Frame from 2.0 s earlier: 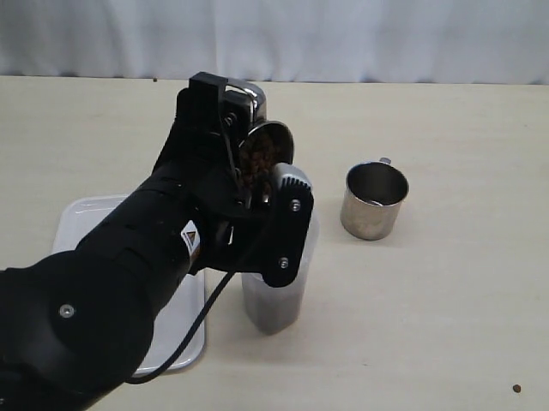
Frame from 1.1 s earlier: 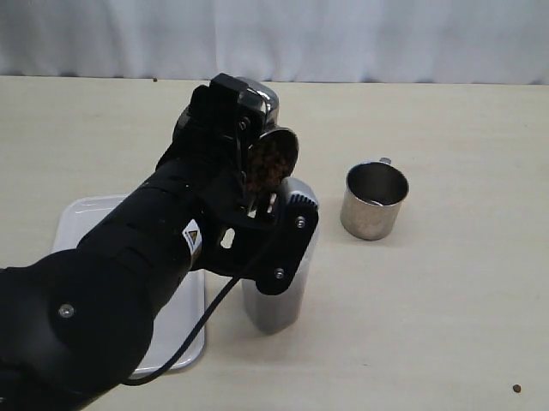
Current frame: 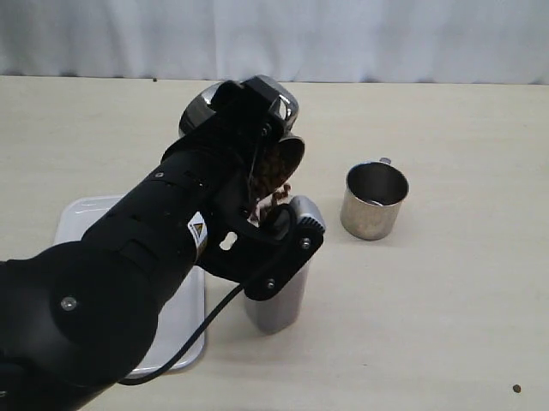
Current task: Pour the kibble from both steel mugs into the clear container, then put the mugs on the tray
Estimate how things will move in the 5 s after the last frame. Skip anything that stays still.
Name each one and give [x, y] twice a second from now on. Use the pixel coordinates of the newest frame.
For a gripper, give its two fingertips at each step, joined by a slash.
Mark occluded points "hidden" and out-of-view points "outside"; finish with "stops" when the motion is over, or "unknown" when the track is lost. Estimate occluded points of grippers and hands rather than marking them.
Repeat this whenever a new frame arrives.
steel mug: [240, 137] [238, 135] [249, 130] [253, 126] [254, 125] [254, 124] [257, 134] [201, 108] [130, 99] [143, 156] [151, 202]
brown kibble: [267, 182] [262, 187] [270, 210] [275, 228] [277, 236] stops
left gripper: [226, 85]/[190, 158] [227, 84]/[188, 154] [246, 85]/[196, 146] [262, 89]/[197, 141] [278, 94]/[199, 135] [294, 98]/[203, 127] [304, 110]/[207, 133] [238, 107]/[156, 121] [159, 143]/[98, 102] [174, 188]/[129, 153] [183, 224]/[150, 192]

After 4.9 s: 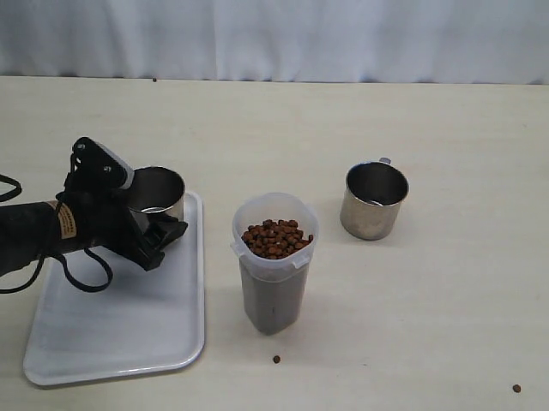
steel mug: [154, 201] [143, 207] [138, 207] stops
left gripper: [186, 225]/[154, 193] [168, 219]/[130, 188] [98, 209]/[87, 152] outside outside outside outside outside outside outside outside

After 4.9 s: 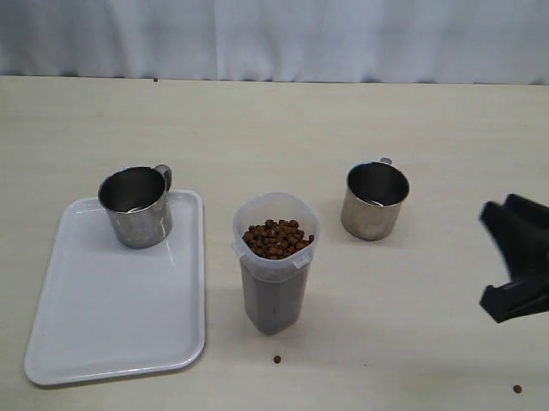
steel mug: [374, 199] [374, 199] [376, 193] [384, 164] [315, 124] [130, 211] [44, 267] [44, 281] [59, 287] [56, 295] [63, 303]
right gripper: [483, 298]/[484, 211] [379, 224]/[408, 188] [350, 201]/[389, 175] [353, 173]/[396, 147] [271, 155]/[331, 94] [97, 265]/[155, 192] [12, 326]/[66, 248] [9, 327]/[70, 260] [20, 319]/[91, 265] [15, 321]/[91, 272] [8, 323]/[94, 271]

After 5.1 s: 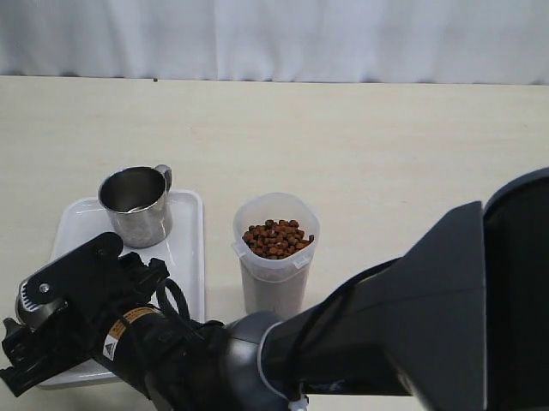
right gripper: [7, 324]/[96, 271] [7, 276]/[105, 205] [4, 234]/[57, 149] [1, 192]/[10, 93] [417, 264]/[389, 122] outside outside outside outside outside outside

